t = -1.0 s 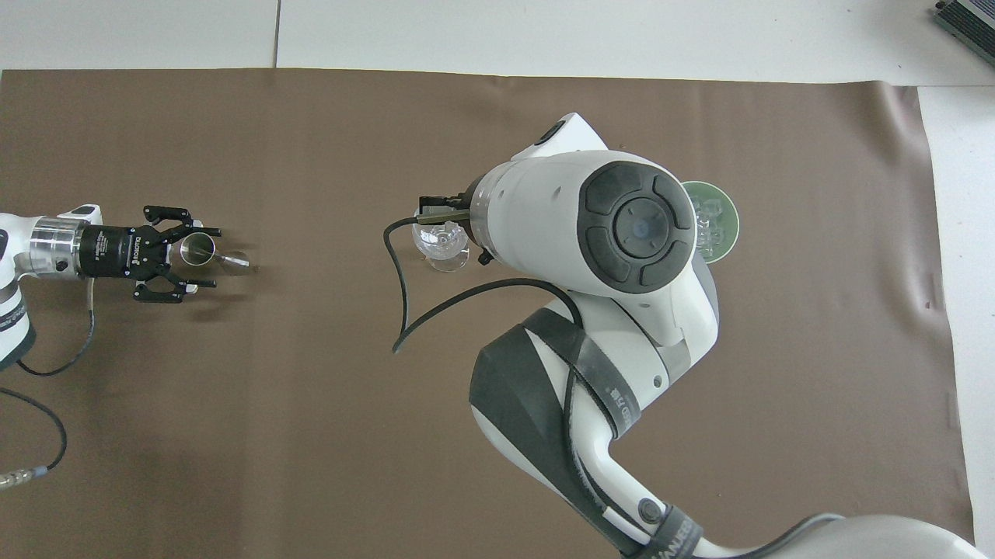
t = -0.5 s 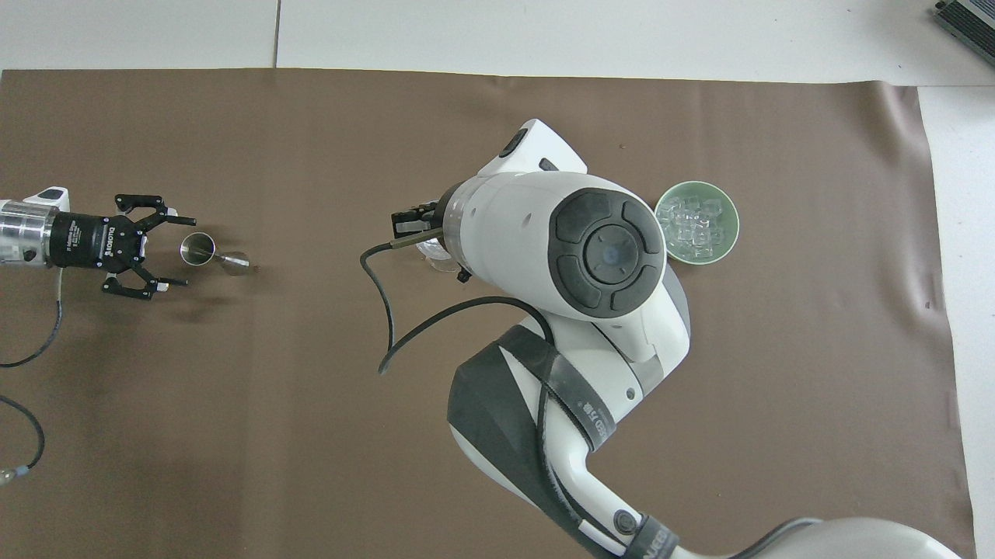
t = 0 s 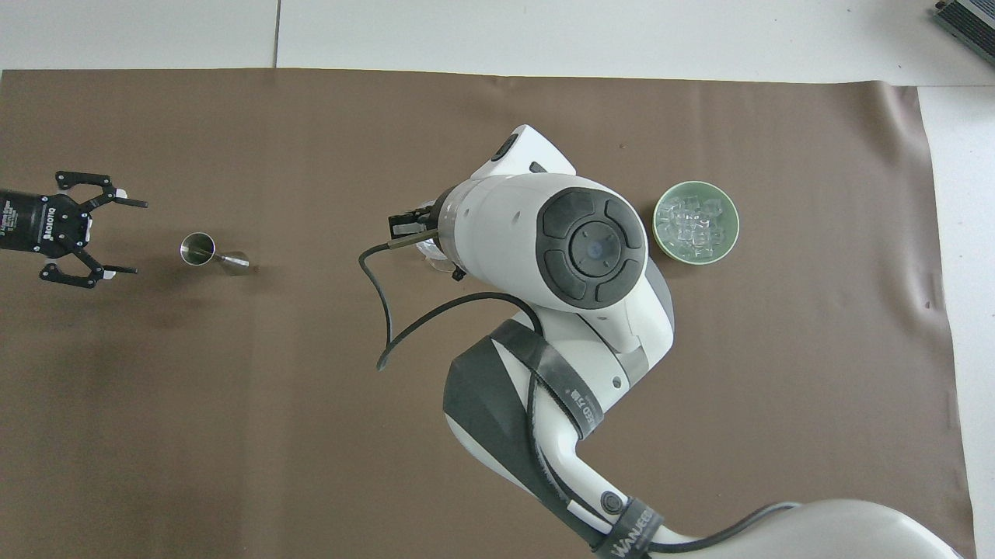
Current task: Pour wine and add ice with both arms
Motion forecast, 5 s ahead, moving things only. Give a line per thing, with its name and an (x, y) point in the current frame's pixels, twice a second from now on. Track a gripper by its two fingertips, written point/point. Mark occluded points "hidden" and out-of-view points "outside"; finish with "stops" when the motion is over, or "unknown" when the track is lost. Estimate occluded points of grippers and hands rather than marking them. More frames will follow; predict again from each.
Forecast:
robot's left gripper: (142, 206)/(133, 267) (88, 186)/(77, 251) (47, 174)/(29, 241) (35, 181)/outside (41, 185)/outside (52, 194)/outside (76, 201)/outside (86, 203)/(3, 215) (88, 203)/(4, 215) (83, 204)/outside (73, 214)/outside
robot's right gripper: (442, 213)/(423, 216) (448, 208)/(429, 211) (447, 212)/(428, 215) (439, 214)/(421, 216) (440, 213)/(422, 215) (442, 213)/(424, 216) (443, 214)/(425, 217) (444, 214)/(424, 217) (445, 213)/(423, 217) (444, 199)/(420, 202) (528, 159)/(496, 160)

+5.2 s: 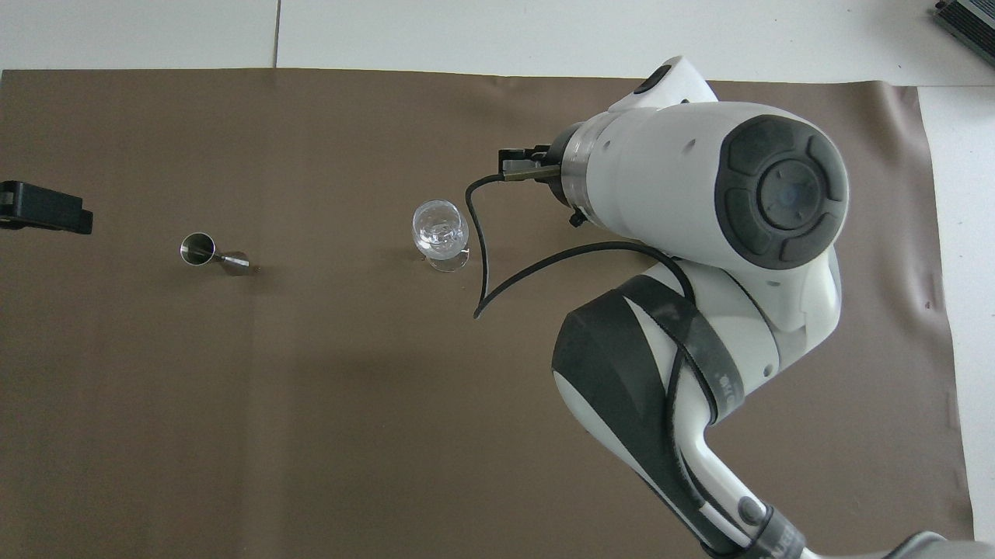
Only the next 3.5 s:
robot's left gripper: (77, 220)/outside (82, 232)/outside (74, 238)/outside (76, 255)/outside (90, 256)/outside (87, 257)/outside (87, 278)/outside (85, 274)/outside
robot's right gripper: (555, 158)/(522, 158) (658, 150)/(616, 148) (851, 193)/(773, 193) outside/(930, 228) outside/(931, 236) outside/(918, 236) outside/(936, 236) outside/(929, 255)

